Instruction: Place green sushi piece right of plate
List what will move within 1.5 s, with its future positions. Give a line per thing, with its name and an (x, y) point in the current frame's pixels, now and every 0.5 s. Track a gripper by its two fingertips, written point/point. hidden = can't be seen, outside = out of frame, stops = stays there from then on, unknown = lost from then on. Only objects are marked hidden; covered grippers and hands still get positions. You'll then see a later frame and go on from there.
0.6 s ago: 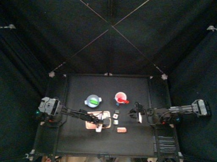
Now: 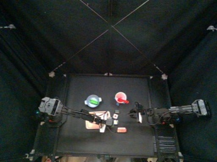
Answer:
robot's left gripper: (113, 123)/(112, 128) (117, 124)/(116, 129) (118, 123)/(117, 129) (118, 122)/(117, 130)

